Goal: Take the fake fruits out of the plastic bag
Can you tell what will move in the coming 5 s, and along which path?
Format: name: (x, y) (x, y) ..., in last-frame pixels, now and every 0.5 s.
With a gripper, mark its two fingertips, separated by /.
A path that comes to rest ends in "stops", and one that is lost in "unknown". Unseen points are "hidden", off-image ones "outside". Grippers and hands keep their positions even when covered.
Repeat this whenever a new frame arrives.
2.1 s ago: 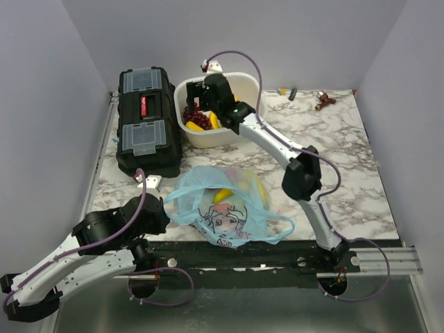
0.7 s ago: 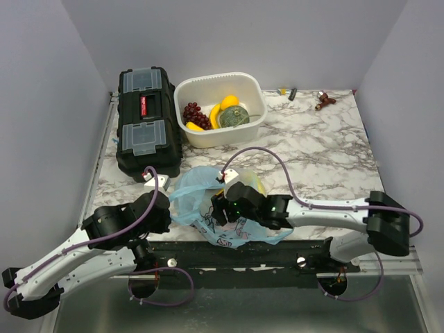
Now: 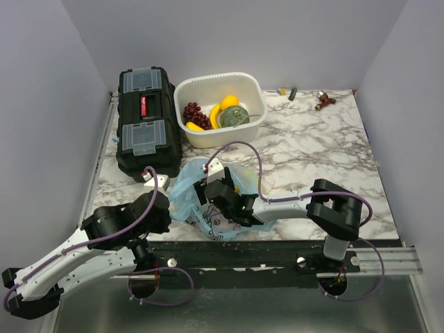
red bell pepper: hidden hidden (234, 172) (236, 170) hidden (214, 185) (221, 186) (233, 156) hidden hidden hidden
robot's right gripper: (199, 187)/(217, 179) (203, 182)/(222, 172) (218, 175)/(239, 167) (224, 173)/(242, 165) (224, 172)/(234, 168) (209, 181)/(220, 176) (217, 188)/(228, 184) (235, 158)/(248, 155) (224, 121)/(238, 120) (206, 107)/(218, 106) (196, 118)/(207, 116)

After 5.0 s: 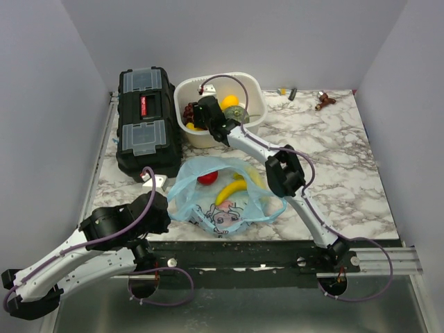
red apple: (207, 176) (207, 176) (207, 176) (207, 176) (207, 176) (207, 176) hidden hidden hidden hidden (221, 194)
yellow banana bunch: (253, 183) (253, 183) (253, 183) (252, 183) (252, 182) (251, 182) (249, 181) (246, 180) (245, 178) (247, 177) (251, 179)
robot's right gripper: (196, 118)/(207, 116) (192, 117)/(211, 112) (218, 118)/(240, 116) (247, 164)/(268, 159) (223, 196)/(241, 184) (208, 197)/(226, 188) (196, 187)/(218, 180) (195, 177)/(217, 170) (197, 172)/(218, 166) (202, 174)/(220, 169) (207, 180)/(225, 175)

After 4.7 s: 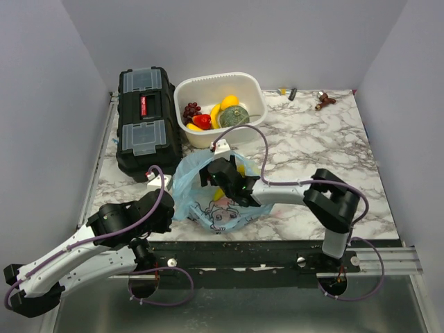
red apple: hidden (221, 194) (216, 200) (216, 189) (233, 148) (220, 131) (210, 118) hidden (219, 128) stops
robot's right gripper: (201, 172)/(220, 166) (209, 193)/(227, 187) (205, 213)/(219, 204) (207, 197)/(219, 185) (219, 151)/(241, 145) (205, 119)/(227, 114) (204, 112)/(223, 109) (204, 113)/(225, 109) (215, 109)/(239, 106) (247, 155)/(271, 153) (241, 173)/(260, 166)

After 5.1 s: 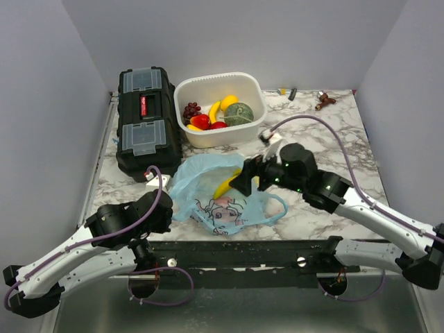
single yellow banana: (230, 185) (230, 185) (230, 185) (229, 185) (228, 185) (230, 185) (225, 186) (210, 202) (223, 192) (252, 153) (233, 115)
yellow banana bunch: (252, 180) (252, 180) (252, 180) hidden hidden hidden (252, 171) stops
robot's right gripper: (229, 184)/(247, 173) (207, 208)/(224, 196) (215, 191)/(232, 198) (221, 180)/(235, 190) (225, 180)/(234, 187) (228, 184)/(234, 188) (224, 182)/(230, 186) (205, 205)/(209, 205) (220, 199)/(223, 195) (243, 155)/(250, 156) (224, 106)/(232, 107)

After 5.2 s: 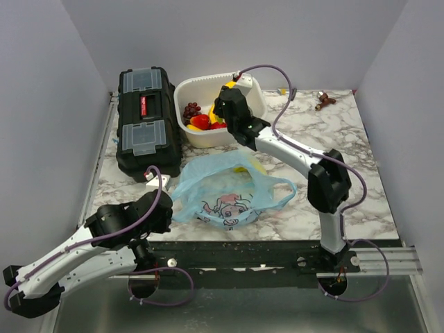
single yellow banana: (225, 99) (221, 107) (219, 114) stops
robot's left gripper: (170, 220)/(171, 220) (171, 220)/(171, 221) (170, 220)/(171, 220) (170, 220)/(170, 220) (171, 220)/(171, 220) (171, 221)/(171, 221) (171, 221)/(172, 221) (183, 217)/(183, 217) (200, 221)/(200, 221) (194, 227)/(195, 227) (195, 232)/(196, 232)
robot's right gripper: (218, 100)/(225, 102) (212, 103)/(218, 104) (207, 107)/(220, 110) (218, 101)/(233, 103) (247, 149)/(262, 151) (246, 185)/(256, 181) (226, 192)/(240, 193) (222, 171)/(236, 178) (235, 167)/(250, 177) (239, 160)/(255, 172) (235, 155)/(252, 164)

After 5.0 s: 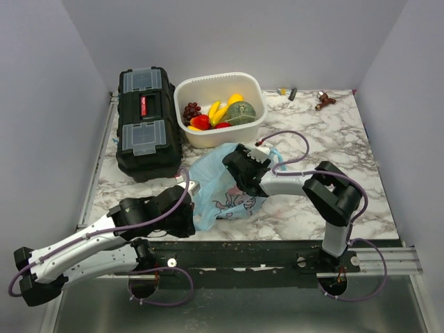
light blue plastic bag: (232, 184) (235, 178) (232, 175) (233, 174) (238, 175) (240, 173) (245, 176) (249, 186) (250, 195) (243, 198) (244, 198)
yellow banana bunch: hidden hidden hidden hidden hidden (240, 163) (238, 176) (233, 155) (221, 125) (211, 104) (207, 111)
robot's left gripper: (195, 232)/(195, 232) (213, 231)/(213, 231) (213, 233)/(214, 233) (212, 234)/(213, 235) (211, 235)/(211, 235) (206, 228)/(207, 228) (196, 222)/(196, 222) (193, 222)/(193, 223) (182, 222)/(182, 222) (176, 222)/(176, 222) (178, 222)/(178, 222)
robot's right gripper: (235, 155)/(252, 165) (237, 143)/(254, 154) (231, 138)/(248, 149) (236, 139)/(241, 142) (238, 146)/(243, 149) (226, 166)/(230, 168) (237, 192)/(239, 191) (236, 179)/(237, 177) (216, 131)/(219, 130) (201, 110)/(206, 110) (197, 117)/(202, 117)

